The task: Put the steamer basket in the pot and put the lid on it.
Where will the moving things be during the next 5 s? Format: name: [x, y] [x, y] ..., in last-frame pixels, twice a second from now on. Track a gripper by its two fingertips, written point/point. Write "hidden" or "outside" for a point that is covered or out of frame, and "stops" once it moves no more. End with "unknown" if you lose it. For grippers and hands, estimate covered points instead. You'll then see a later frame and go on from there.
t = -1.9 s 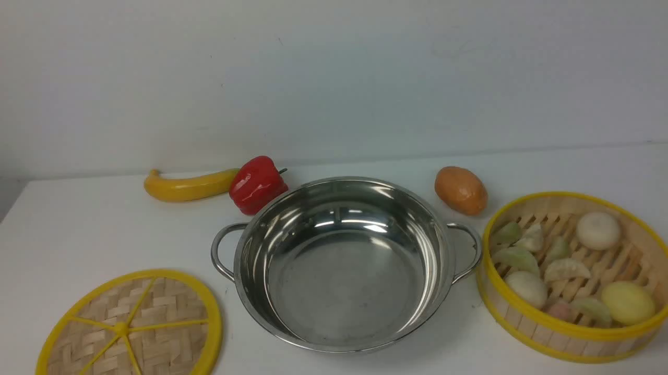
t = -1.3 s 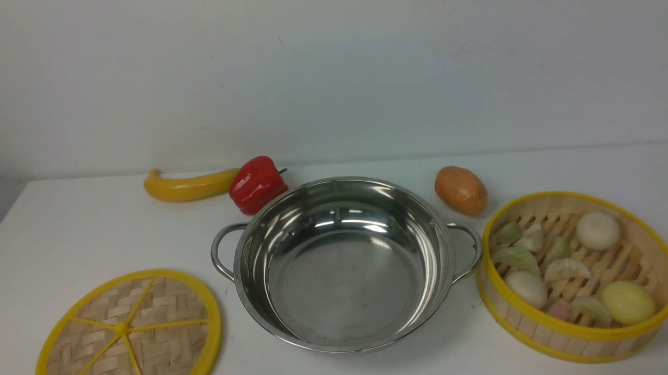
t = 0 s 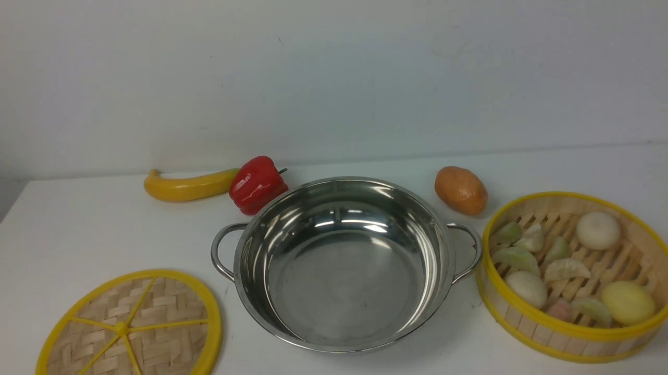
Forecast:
robot's right gripper: outside outside outside outside outside outside outside [645, 226]/outside outside [652, 254]/outside [645, 271]/outside

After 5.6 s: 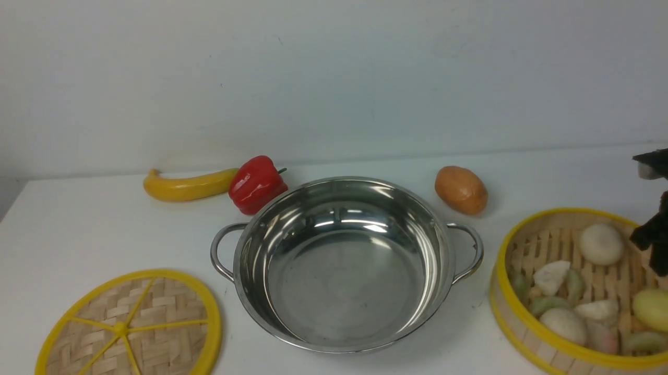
bamboo steamer basket with dumplings: [591, 296] [587, 259] [583, 220] [565, 189] [497, 160] [424, 178] [378, 203] [354, 233] [356, 250] [360, 260] [360, 265]
robot's right gripper: [657, 274]/[661, 273] [658, 274]/[661, 273] [652, 207]/[655, 207] [650, 181]/[654, 181] [562, 136]/[566, 135] [485, 153]/[488, 152] [432, 171]/[436, 169] [413, 192]/[416, 191] [416, 210]/[419, 209] [414, 220]/[417, 219] [411, 222]/[421, 217]

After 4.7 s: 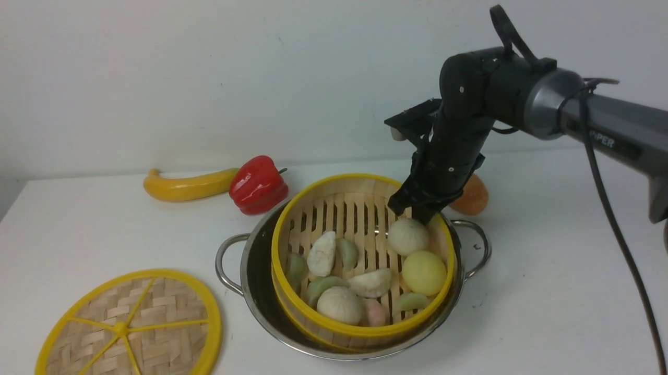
bamboo steamer basket with dumplings: [363, 262] [358, 268] [357, 269] [357, 269] [357, 269] [357, 269] [357, 269] [355, 269] [351, 270] [352, 265] [353, 264]
robot's right gripper: [417, 220]/[421, 218] [400, 224]/[419, 214] [389, 130]/[412, 118] [374, 159]/[384, 154] [379, 188]/[387, 182] [387, 186]/[394, 178] [389, 198]/[396, 190] [391, 202]/[394, 198] [389, 207]/[392, 204] [392, 196]/[396, 191] [382, 184]/[393, 172]

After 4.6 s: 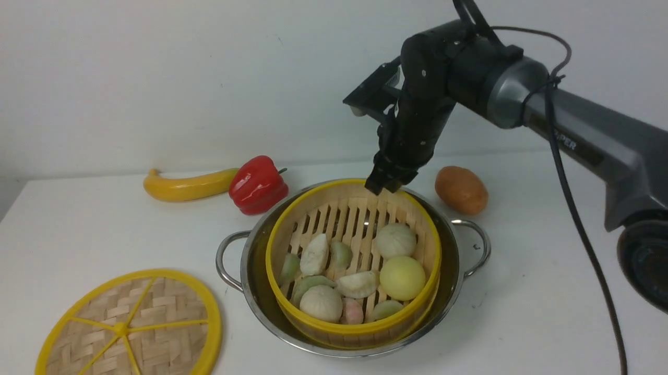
robot's right gripper: [389, 189]/[396, 182] [382, 185]/[393, 174] [379, 199]/[389, 189] [381, 206]/[391, 195] [385, 202]/[396, 190] [383, 201]/[390, 193] [387, 199]/[390, 195] [387, 205]/[391, 202] [387, 206]/[391, 202] [379, 212]/[394, 197] [394, 113]/[413, 96]

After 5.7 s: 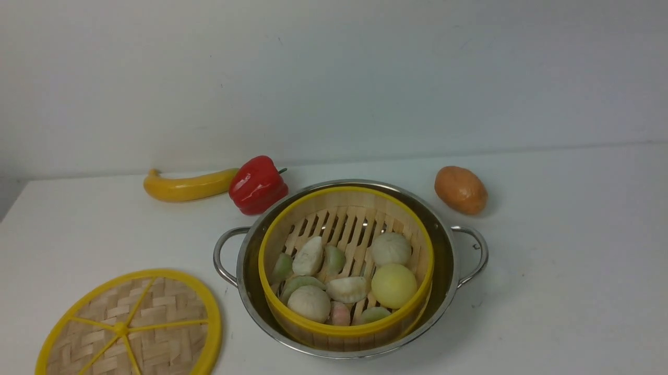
robot's left gripper: outside outside outside outside outside outside outside outside outside outside/[23, 367] outside

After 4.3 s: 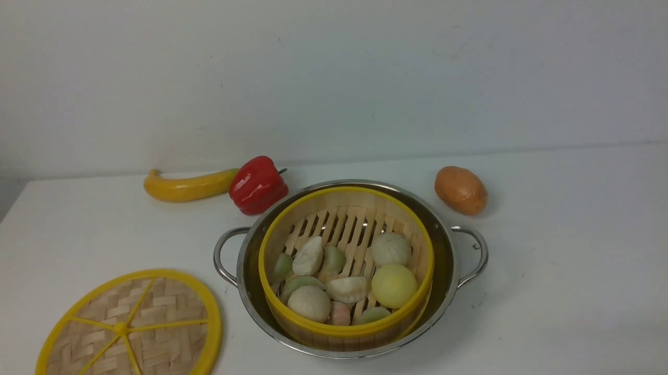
woven lid with yellow rim: [128, 337] [128, 337] [128, 337] [128, 337] [128, 337] [128, 337] [128, 337] [128, 337] [134, 331] [163, 299] [193, 267]
robot's left gripper: outside outside [7, 348]/[39, 341] [6, 301]/[42, 296] [73, 278]/[100, 279] [122, 302]/[148, 306] [112, 314]/[139, 318] [114, 320]/[141, 323] [124, 325]/[133, 326] [100, 307]/[109, 308] [94, 220]/[104, 220]

